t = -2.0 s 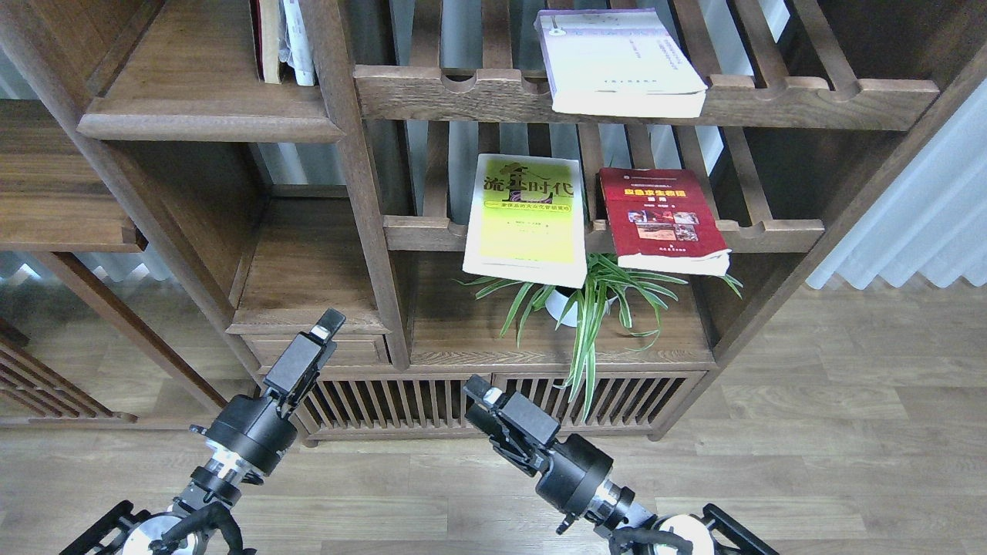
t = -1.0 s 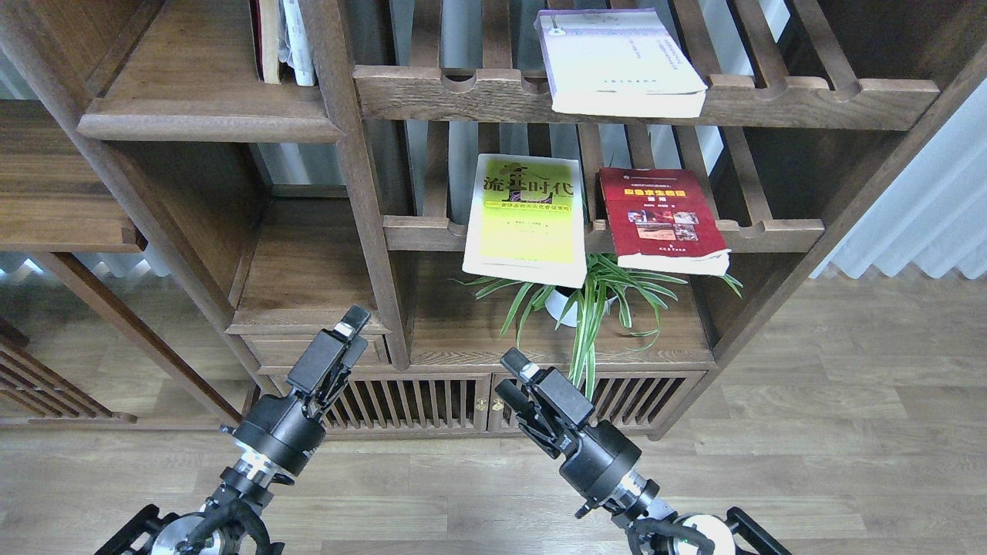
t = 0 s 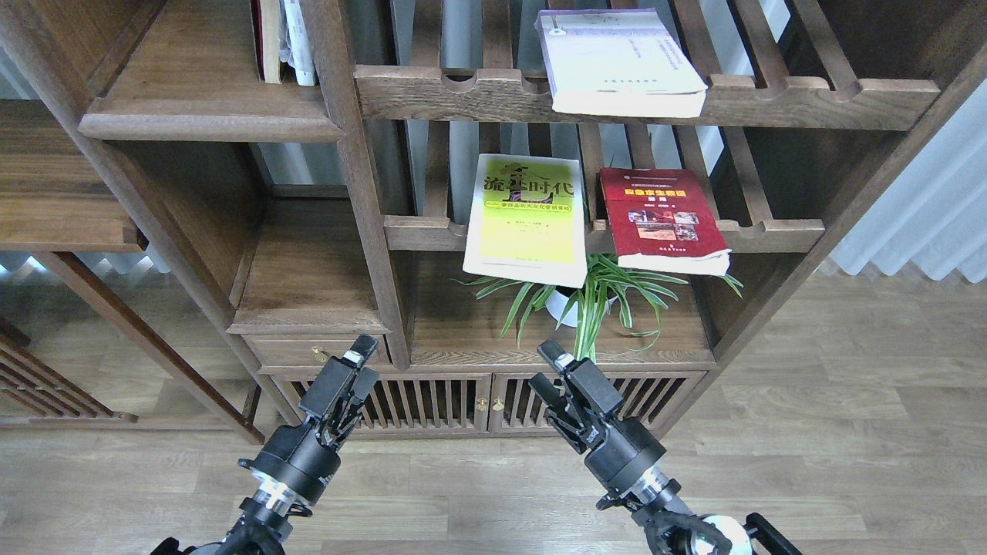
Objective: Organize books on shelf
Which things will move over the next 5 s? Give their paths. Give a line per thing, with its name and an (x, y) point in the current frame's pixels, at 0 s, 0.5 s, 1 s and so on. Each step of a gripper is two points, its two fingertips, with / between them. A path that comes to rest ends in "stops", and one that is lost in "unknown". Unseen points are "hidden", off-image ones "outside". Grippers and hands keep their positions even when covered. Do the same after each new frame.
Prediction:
robot's left gripper: (351, 338)/(413, 374) (343, 311)/(405, 345) (333, 306)/(396, 339) (335, 304)/(399, 337) (335, 305)/(399, 339) (326, 306)/(390, 338) (305, 298)/(371, 327) (300, 294)/(367, 323) (287, 291)/(356, 317) stops
robot's right gripper: (564, 340)/(511, 378) (565, 330)/(511, 366) (573, 343)/(519, 378) (577, 344)/(523, 378) (577, 347)/(524, 380) (602, 334)/(547, 362) (680, 307)/(616, 315) (681, 274)/(616, 281) (688, 266)/(626, 269) (684, 255)/(622, 260) (699, 246)/(654, 246)

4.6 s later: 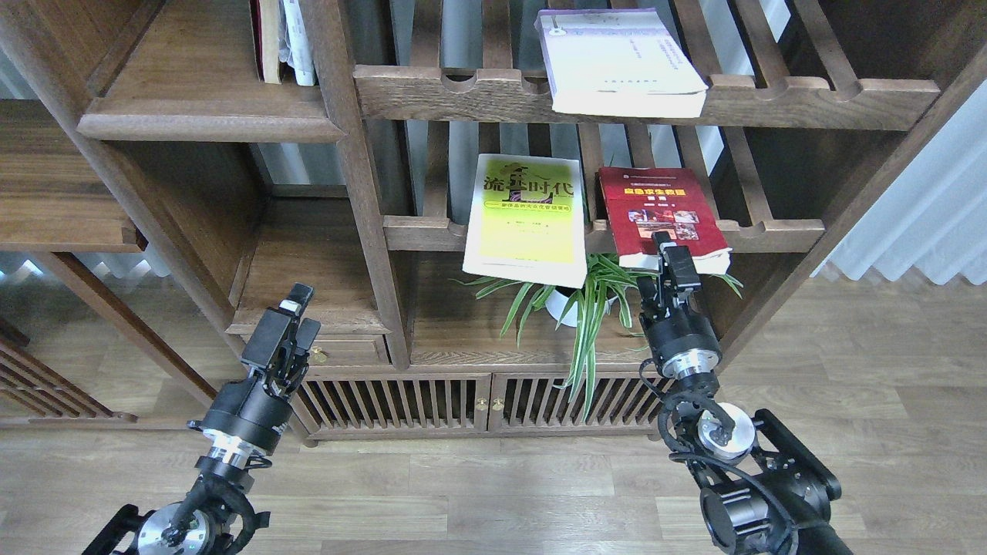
red book: (662, 219) (662, 219) (662, 219) (661, 214) (660, 198) (658, 195) (649, 225) (629, 284) (680, 363) (653, 457) (572, 471)
robot's left gripper: (287, 291)/(356, 317) (286, 290)/(354, 317) (277, 290)/(346, 315) (274, 290)/(343, 315) (268, 289)/(338, 313) (268, 288)/(338, 312) (275, 285)/(344, 310) (223, 277)/(294, 304) (232, 283)/(302, 311) (242, 349)/(303, 380) (258, 397)/(298, 450)
robot's right gripper: (683, 256)/(622, 261) (699, 248)/(659, 247) (694, 246)/(657, 246) (677, 241)/(669, 241) (675, 209)/(672, 209) (667, 230)/(664, 230) (655, 268)/(652, 268) (637, 316)/(634, 317) (737, 404)/(734, 404) (670, 477)/(667, 477) (593, 482)/(590, 483)

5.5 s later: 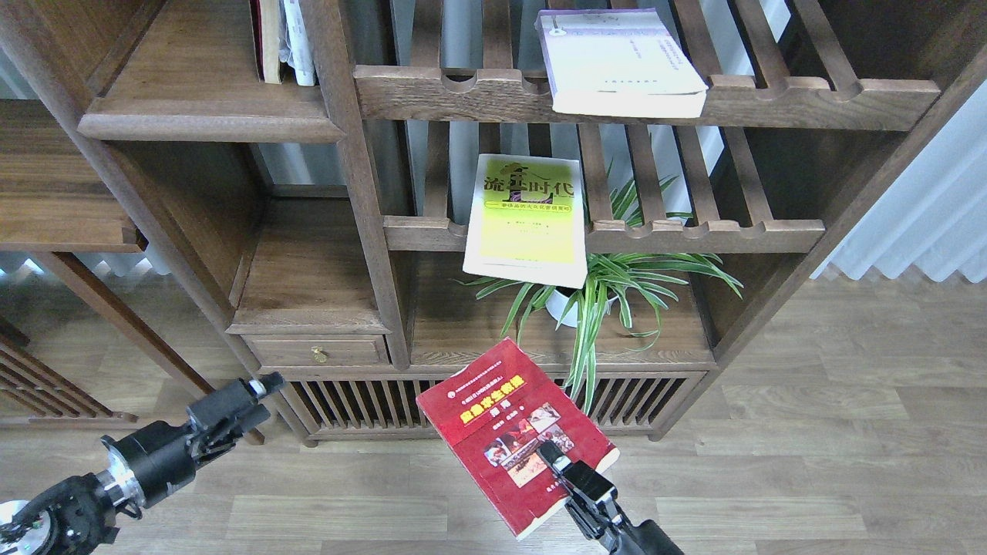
red book: (515, 436) (475, 406) (451, 413) (433, 436) (430, 442) (430, 446) (428, 449) (424, 451) (381, 454) (276, 464) (201, 435)
robot's left gripper: (261, 364)/(303, 415) (296, 387)/(336, 438) (310, 404)/(348, 458) (351, 422)/(386, 478) (382, 432)/(416, 490) (402, 426)/(431, 473) (414, 426)/(435, 462) (435, 439)/(436, 441) (383, 431)/(384, 432) (272, 461)/(274, 464) (182, 429)/(183, 431)
robot's right gripper: (543, 442)/(541, 444) (498, 411)/(495, 413) (473, 429)/(470, 431) (467, 442)/(464, 444) (464, 449)/(461, 451) (464, 452)/(461, 454) (460, 458)/(457, 460) (461, 459)/(456, 464) (516, 436)/(459, 482) (532, 428)/(475, 470) (533, 430)/(476, 472)

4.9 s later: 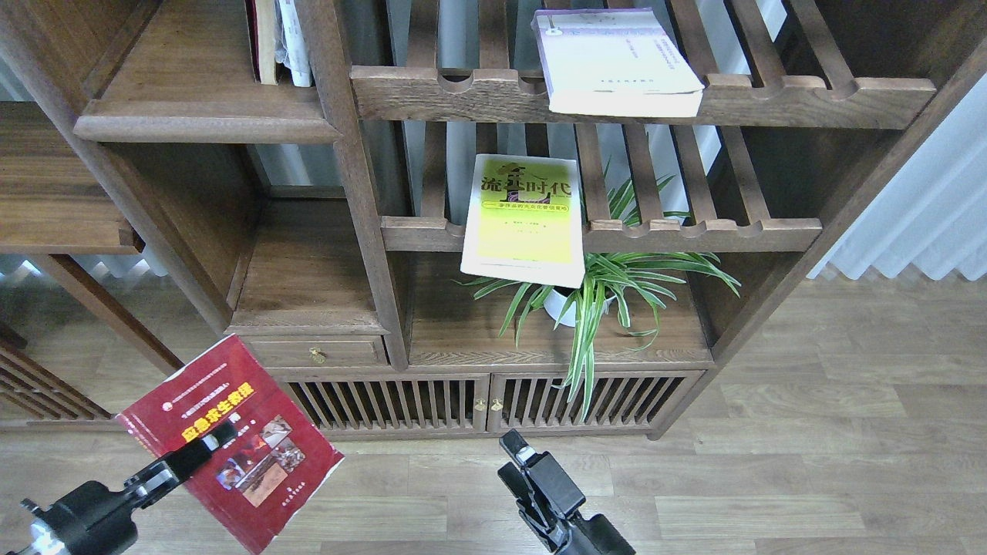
red book: (230, 444) (111, 406) (55, 307) (27, 166) (49, 98) (87, 44) (146, 0) (160, 0) (172, 0) (190, 0) (208, 0)
robot's left gripper: (217, 433)/(218, 435) (114, 396)/(116, 398) (10, 272)/(13, 274) outside (5, 50)/(9, 54) outside outside outside outside outside outside
robot's right gripper: (531, 429)/(475, 471) (537, 438)/(482, 480) (546, 426)/(490, 465) (552, 418)/(497, 457) stops

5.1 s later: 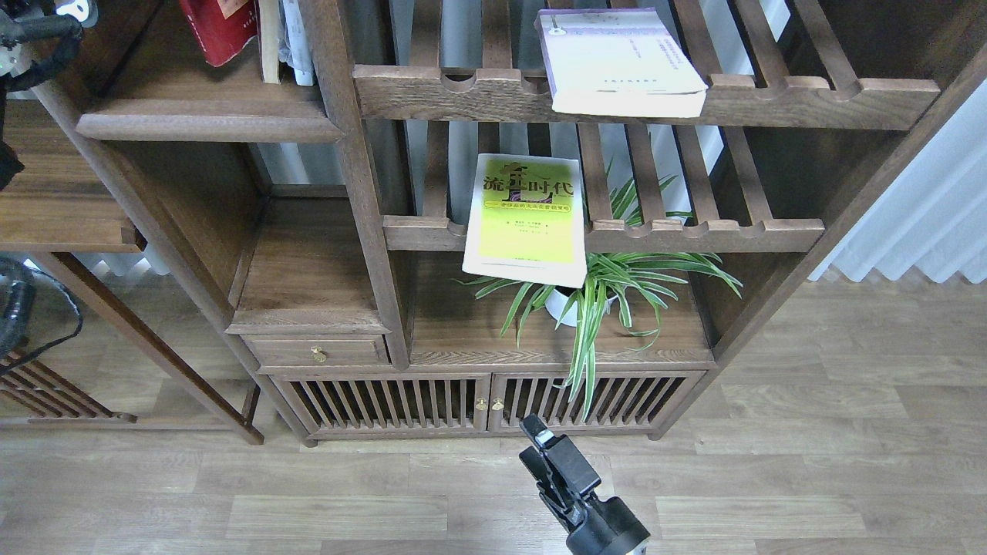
red book: (211, 0) (234, 2) (238, 17) (227, 25) stops
cream-paged book with dark cover: (268, 31) (270, 31) (271, 33) (244, 42) stops
robot's left gripper: outside outside outside outside outside outside (69, 123)/(154, 187) (75, 225)/(147, 277) (64, 230)/(136, 280) (64, 218)/(137, 269) (64, 218)/(137, 269)
robot's right gripper: (553, 414)/(497, 453) (553, 412)/(497, 450) (553, 412)/(497, 450) (554, 411)/(498, 450) (552, 405)/(496, 443) (565, 356)/(504, 392) (558, 330)/(497, 365) (569, 238)/(501, 271) (604, 130)/(530, 160) (643, 87)/(564, 113) (661, 78)/(583, 100)

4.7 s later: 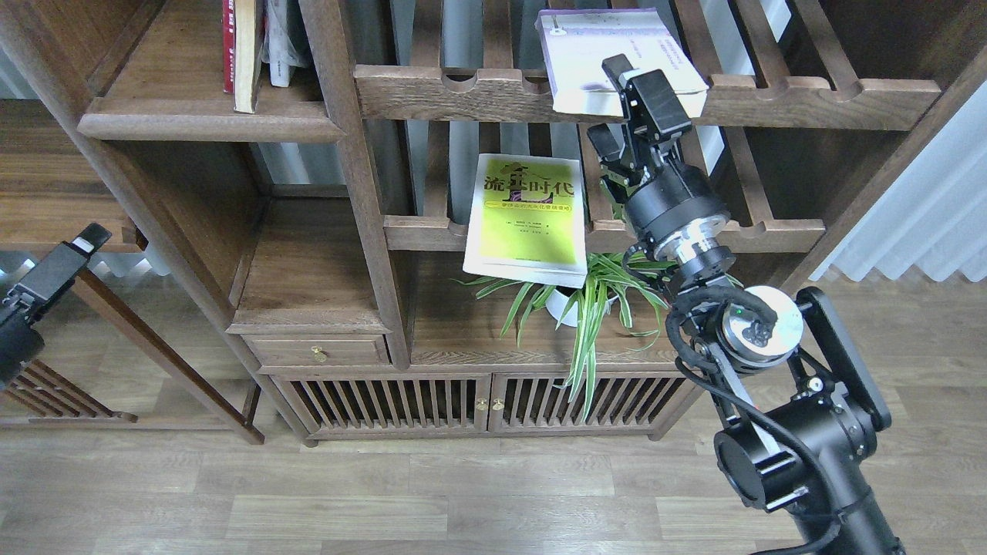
white and lavender book: (622, 63) (622, 63) (623, 50) (662, 76) (711, 112) (790, 187) (818, 321) (732, 422) (622, 446) (520, 445) (482, 466)
robot's left gripper: (64, 218)/(137, 269) (64, 217)/(137, 268) (42, 197)/(120, 249) (5, 197)/(92, 244) (18, 226)/(101, 268) (56, 243)/(132, 284) (65, 261)/(139, 298) (145, 348)/(204, 385) (256, 402)/(307, 433) (347, 416)/(394, 452) (384, 436)/(427, 479)
robot's right gripper: (656, 80)/(577, 104) (657, 76)/(584, 96) (644, 55)/(637, 57) (642, 26)/(637, 27) (717, 105)/(712, 105) (851, 272)/(847, 271) (845, 396)/(841, 394) (740, 478)/(736, 477) (624, 466)/(620, 466) (551, 459)/(546, 461) (509, 472)/(503, 475)

